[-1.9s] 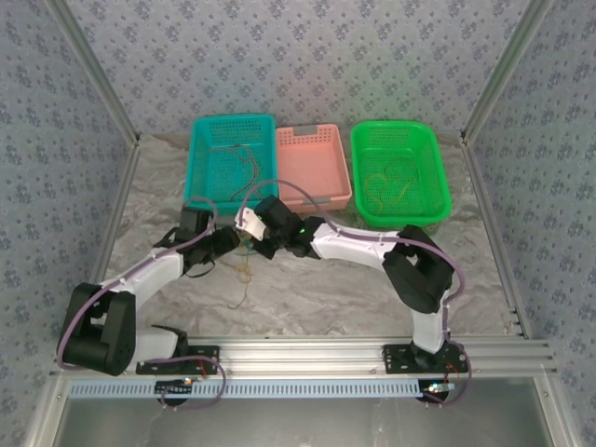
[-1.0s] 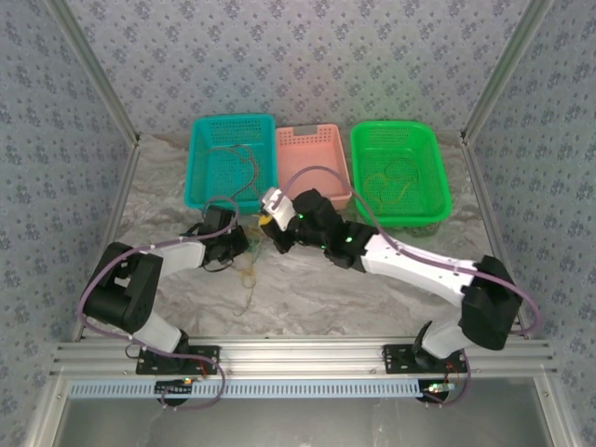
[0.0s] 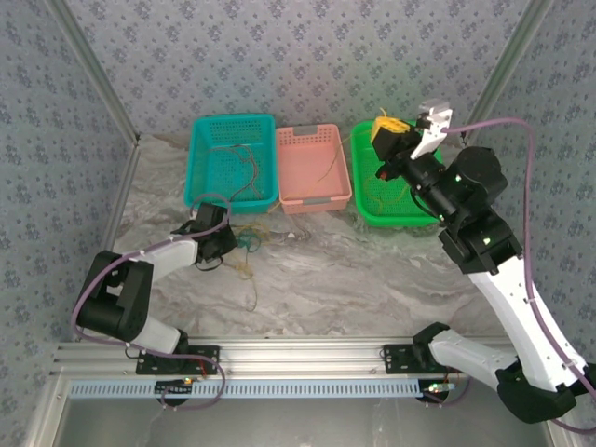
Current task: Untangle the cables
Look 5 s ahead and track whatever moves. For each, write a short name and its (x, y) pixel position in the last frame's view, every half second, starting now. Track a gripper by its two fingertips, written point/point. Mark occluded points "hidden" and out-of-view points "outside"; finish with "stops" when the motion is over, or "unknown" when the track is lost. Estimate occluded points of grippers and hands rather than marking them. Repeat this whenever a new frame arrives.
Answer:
yellow cable: (294, 195) (312, 171) (317, 163) (332, 167) (343, 186) (339, 210) (341, 217) (347, 218) (357, 199) (359, 168) (360, 154)
yellow cable: (245, 268) (239, 266) (236, 263) (233, 261) (231, 259) (231, 259) (235, 260) (237, 261) (225, 262) (206, 262) (215, 248)
green cable: (248, 242) (243, 241) (234, 242) (207, 248) (201, 248) (203, 246) (216, 246) (223, 246) hidden (197, 258) hidden
robot's left gripper: (227, 243)/(227, 243) (219, 241)/(219, 241) (208, 230)/(208, 230) (205, 238)/(205, 238) (202, 234)/(213, 228) (205, 223)/(207, 223) (232, 229)/(243, 224) (259, 234)/(269, 226) (236, 234)/(241, 229) (220, 243)/(226, 235) (225, 237)/(229, 232)
robot's right gripper: (377, 122)/(378, 122) (418, 95)/(419, 95) (439, 93)/(440, 93) (465, 93)/(465, 93) (445, 107)/(445, 107) (439, 138)/(440, 138) (420, 168)/(421, 168) (426, 164)/(426, 164) (465, 142)/(466, 142) (491, 80)/(492, 80) (506, 39)/(507, 39)

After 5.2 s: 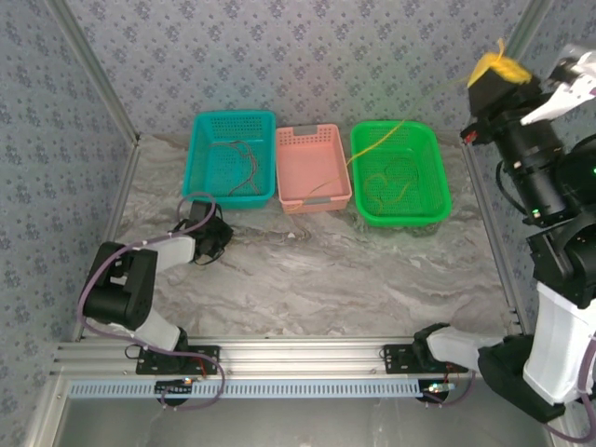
yellow cable: (361, 153) (302, 262) (301, 262) (300, 262) (299, 263) (306, 252) (322, 239) (346, 239) (358, 240) (366, 220) (369, 165)
yellow cable: (222, 240) (218, 226) (219, 222) (221, 218) (222, 216) (220, 208) (215, 202) (212, 211) (218, 219) (237, 223) (244, 228)
green cable: hidden (189, 251) (189, 251) (189, 251) (189, 250) (188, 250) (186, 249) (186, 249) (185, 249) (177, 249) (175, 249)
robot's left gripper: (227, 236)/(227, 236) (214, 210)/(214, 210) (219, 200)/(219, 200) (224, 199)/(224, 199) (225, 201)/(225, 201) (211, 197)/(211, 197) (211, 199)/(211, 199) (201, 210)/(201, 210) (206, 225)/(218, 214) (248, 222)/(263, 216) (287, 241)/(302, 242)
robot's right gripper: (485, 58)/(486, 58) (396, 217)/(396, 217) (370, 230)/(390, 231) (252, 242)/(267, 230) (225, 228)/(231, 224) (268, 231)/(268, 231) (332, 207)/(332, 206) (371, 196)/(371, 195) (374, 186)/(374, 186) (374, 162)/(375, 162) (404, 85)/(404, 84)

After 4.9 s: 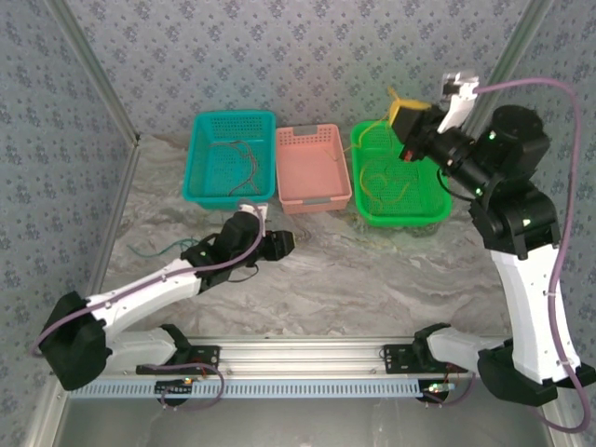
yellow cable: (362, 172) (396, 137) (430, 102) (417, 121) (399, 180) (398, 179) (398, 175) stops
robot's left gripper: (280, 238)/(292, 238) (300, 246)/(316, 248) (291, 245)/(308, 248) (289, 249)/(306, 251) (286, 252)/(304, 254) (270, 245)/(288, 247) (261, 249)/(279, 249) (197, 254)/(220, 243) (175, 263)/(192, 249) (186, 265)/(200, 253) (187, 262)/(197, 254)
robot's right gripper: (395, 106)/(395, 106) (447, 17)/(448, 17) outside (442, 9)/(442, 9) (393, 126)/(394, 126) (401, 147)/(401, 147) (396, 164)/(407, 169) (390, 146)/(410, 151) (285, 226)/(302, 218) (235, 244)/(250, 233) (236, 239)/(238, 237)

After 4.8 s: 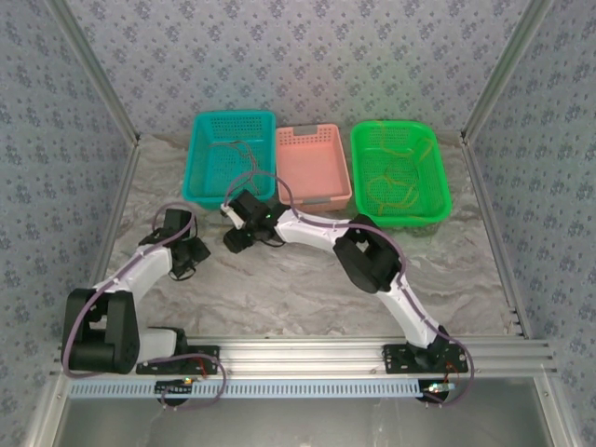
yellow cable: (241, 226) (254, 228) (287, 220) (314, 215) (314, 215) (315, 210) (322, 210) (344, 198) (369, 179) (391, 165) (399, 160)
robot's left gripper: (185, 265)/(200, 253) (194, 257)/(194, 257) (231, 244)/(231, 244) (216, 234)/(222, 230) (241, 231)/(258, 226) (284, 256)/(302, 257) (296, 243)/(309, 244) (304, 253)/(304, 253) (317, 281)/(317, 281) (320, 292)/(320, 292) (327, 293)/(327, 293)
robot's right gripper: (231, 242)/(244, 232) (260, 244)/(260, 244) (321, 219)/(322, 219) (338, 207)/(339, 207) (330, 195)/(331, 195) (334, 197)/(335, 197) (339, 200)/(340, 199) (360, 181)/(360, 181) (420, 111)/(420, 112) (440, 93)/(441, 93) (443, 87)/(443, 87)

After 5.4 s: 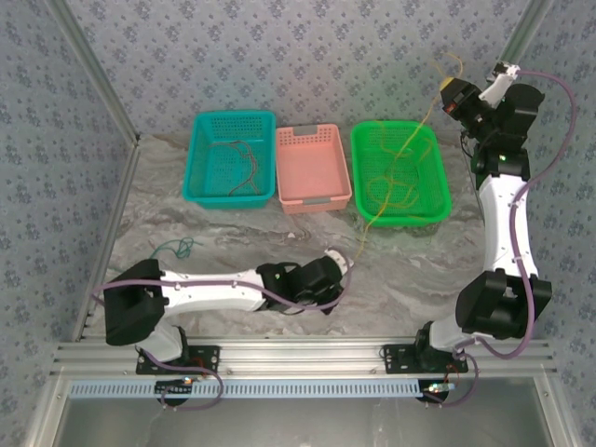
yellow cable: (399, 156) (397, 160) (395, 163) (395, 168) (396, 172) stops
green cable: (168, 251) (168, 251) (168, 251) (168, 251) (168, 251) (168, 251) (168, 251) (168, 251) (168, 251) (173, 252) (180, 252)
robot's left gripper: (339, 288)/(339, 288) (374, 218)/(374, 218) (383, 206)/(389, 209) (375, 202)/(394, 209) (293, 192)/(309, 191) (158, 252)/(171, 234) (163, 262)/(174, 241) (136, 271)/(143, 244) (140, 280)/(145, 256) (148, 267)/(153, 249) (162, 261)/(168, 248)
robot's right gripper: (446, 82)/(446, 82) (442, 88)/(443, 89) (415, 120)/(415, 120) (392, 140)/(397, 143) (392, 143)/(406, 148) (301, 225)/(316, 218) (281, 246)/(295, 238) stops

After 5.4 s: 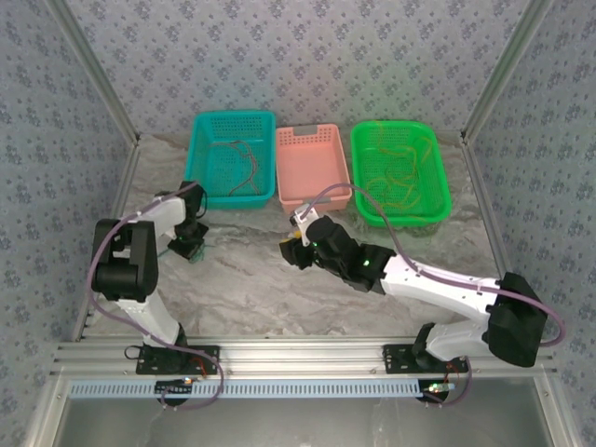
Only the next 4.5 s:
green cable: (185, 252) (207, 254) (228, 255) (231, 255) (231, 255) (243, 257) (254, 251) (263, 242) (270, 236) (270, 236)
robot's left gripper: (192, 253)/(192, 253) (240, 251)/(240, 251) (216, 248)/(222, 241) (192, 273)/(200, 252) (195, 271)/(199, 258) (197, 261)/(197, 261) (200, 256)/(201, 253) (238, 241)/(251, 235) (251, 239)/(266, 240) (257, 236)/(267, 238)
robot's right gripper: (283, 242)/(296, 235) (292, 240)/(304, 234) (264, 270)/(276, 259) (247, 269)/(257, 256) (255, 264)/(255, 263) (279, 262)/(279, 262) (286, 259)/(287, 258) (286, 249)/(286, 248) stops

